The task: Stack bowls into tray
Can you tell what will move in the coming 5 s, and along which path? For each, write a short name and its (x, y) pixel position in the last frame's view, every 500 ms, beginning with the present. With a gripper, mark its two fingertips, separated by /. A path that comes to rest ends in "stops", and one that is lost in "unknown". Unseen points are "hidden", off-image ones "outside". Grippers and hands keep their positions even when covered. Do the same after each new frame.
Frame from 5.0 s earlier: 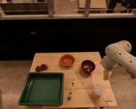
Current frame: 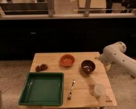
robot's right gripper: (105, 69)/(95, 58) (105, 68)/(94, 58) (105, 68)/(94, 58) (105, 67)/(93, 58) (104, 67)/(93, 58) (104, 66)/(92, 58) (103, 66)/(92, 58) (103, 66)/(91, 59) (102, 66)/(91, 59) (102, 67)/(90, 60) (101, 68)/(90, 61)

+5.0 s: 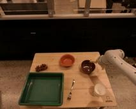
dark brown bowl: (88, 67) (87, 66) (86, 65) (84, 65) (83, 64) (82, 64) (81, 63) (79, 62) (78, 62) (77, 61) (76, 60)
robot's right gripper: (101, 68)/(90, 61) (99, 69)/(88, 63) (98, 70)/(86, 65) (94, 69)/(88, 66) (92, 68)/(90, 67) (92, 66)/(91, 65) (91, 63)/(90, 63) (90, 62)/(89, 62) (88, 61)/(87, 61) (85, 61)/(84, 61) (83, 61)/(82, 60)

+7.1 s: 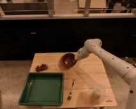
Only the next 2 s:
dark brown bowl: (69, 60) (67, 57) (67, 56) (67, 58) (67, 58)
robot's right gripper: (76, 60)/(75, 60) (74, 57)/(73, 57) (74, 56)/(73, 56) (74, 58)/(72, 58) (77, 59)/(69, 58)

